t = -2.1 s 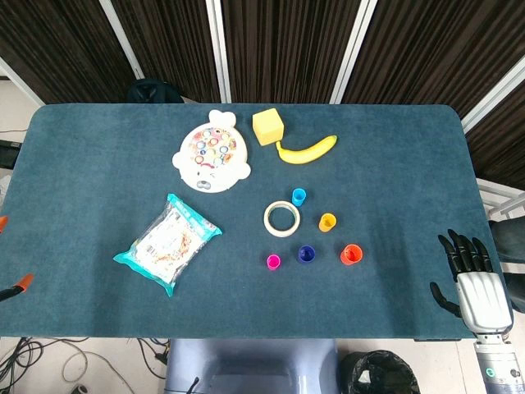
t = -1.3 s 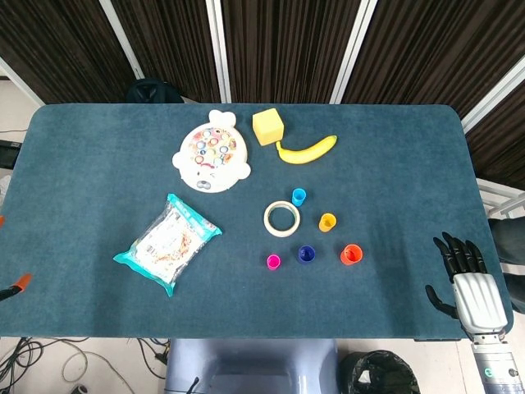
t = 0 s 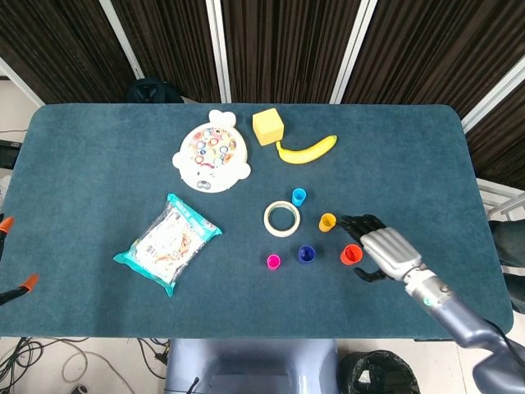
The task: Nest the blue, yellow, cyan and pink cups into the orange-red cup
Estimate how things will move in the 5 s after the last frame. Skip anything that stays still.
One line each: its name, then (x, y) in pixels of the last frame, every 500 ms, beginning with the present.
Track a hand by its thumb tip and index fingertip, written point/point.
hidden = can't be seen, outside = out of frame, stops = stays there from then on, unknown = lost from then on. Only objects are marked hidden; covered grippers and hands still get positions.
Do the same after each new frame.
dark blue cup: (306, 254) (306, 254) (306, 254) (306, 254) (306, 254) (306, 254) (306, 254) (310, 248) (329, 236) (346, 238) (356, 245)
right robot hand: (356, 269)/(340, 223) (317, 271)/(293, 228) (309, 267)/(290, 234) (309, 268)/(293, 240) (310, 267)/(295, 243) (310, 265)/(297, 245) (309, 263)/(299, 246) (313, 257)/(304, 240) (331, 247)/(323, 228) (349, 249)/(340, 230) (359, 255)/(350, 236)

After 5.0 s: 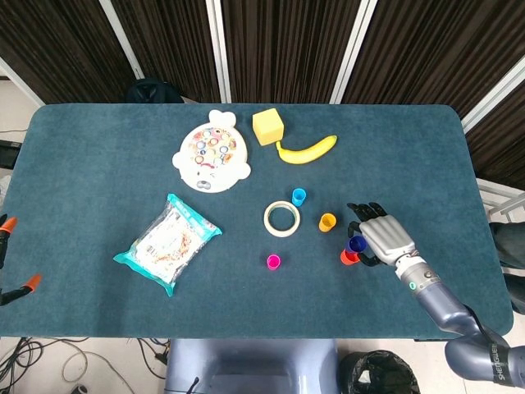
yellow cup: (327, 222) (327, 222) (327, 222) (327, 222) (327, 222) (327, 222) (327, 222) (327, 222) (327, 222) (327, 221) (340, 219)
right robot hand: (359, 255)/(350, 236) (360, 259)/(352, 241) (362, 262)/(354, 244) (363, 263)/(348, 224) (354, 253)/(340, 207) (336, 244)/(322, 202) (331, 236)/(322, 206) (332, 233)/(326, 211) (330, 231)/(325, 213) (329, 229)/(326, 212) (342, 228)/(339, 210)

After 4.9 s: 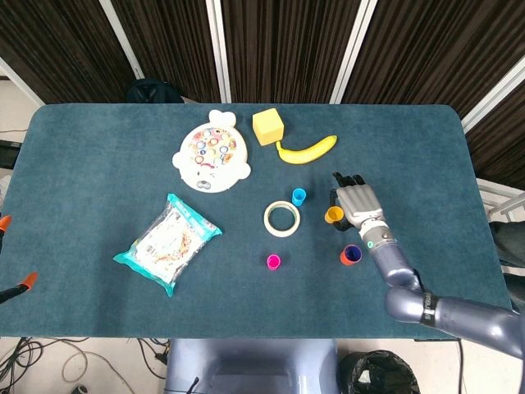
yellow cup: (334, 215) (365, 234) (367, 244) (363, 250) (359, 252) (358, 253) (352, 254) (352, 254) (352, 254) hidden hidden
right robot hand: (336, 224)/(333, 206) (367, 244)/(363, 224) (368, 254)/(365, 235) (365, 260)/(362, 240) (361, 261)/(357, 242) (360, 262)/(355, 243) (358, 261)/(345, 216) (339, 235)/(326, 188) (314, 216)/(303, 177) (303, 209)/(294, 180) (301, 207)/(295, 187)

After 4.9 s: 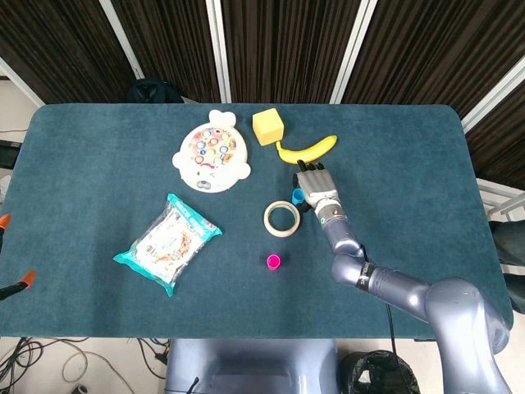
cyan cup: (299, 197) (299, 197) (299, 197) (305, 192) (351, 212) (362, 236) (363, 251) (358, 249) (360, 253) stops
right robot hand: (301, 208)/(295, 186) (299, 206)/(295, 188) (299, 206)/(297, 189) (305, 200)/(303, 183) (351, 222)/(348, 203) (362, 246)/(358, 228) (363, 261)/(358, 243) (358, 258)/(354, 240) (360, 262)/(356, 245) (360, 263)/(355, 245) (360, 266)/(350, 236)

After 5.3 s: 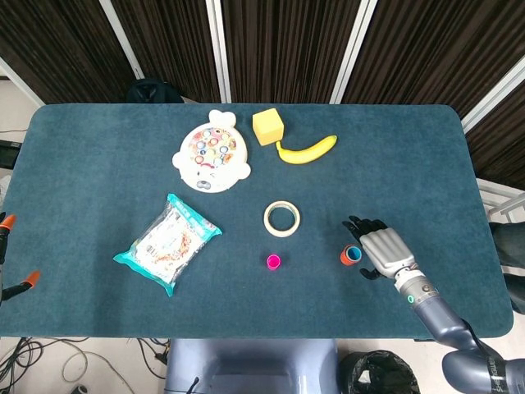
pink cup: (273, 262) (273, 262) (273, 262) (273, 262) (273, 262) (273, 262) (273, 262) (274, 261) (290, 247) (335, 227) (361, 238)
right robot hand: (361, 270)/(344, 222) (333, 276)/(312, 234) (300, 274)/(280, 240) (290, 270)/(275, 245) (283, 268)/(273, 250) (280, 270)/(271, 253) (277, 269)/(270, 254) (276, 269)/(269, 253) (292, 256)/(286, 240) (338, 236)/(333, 219) (363, 247)/(359, 229)

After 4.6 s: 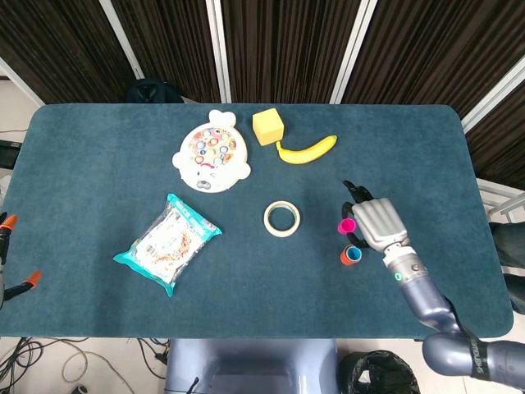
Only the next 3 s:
pink cup: (347, 226) (364, 240) (357, 245) (356, 248) (357, 251) (355, 252) (353, 254)
right robot hand: (349, 235)/(345, 218) (367, 250)/(363, 232) (360, 253)/(355, 236) (359, 257)/(354, 240) (360, 259)/(355, 243) (361, 261)/(351, 233) (361, 262)/(347, 223)

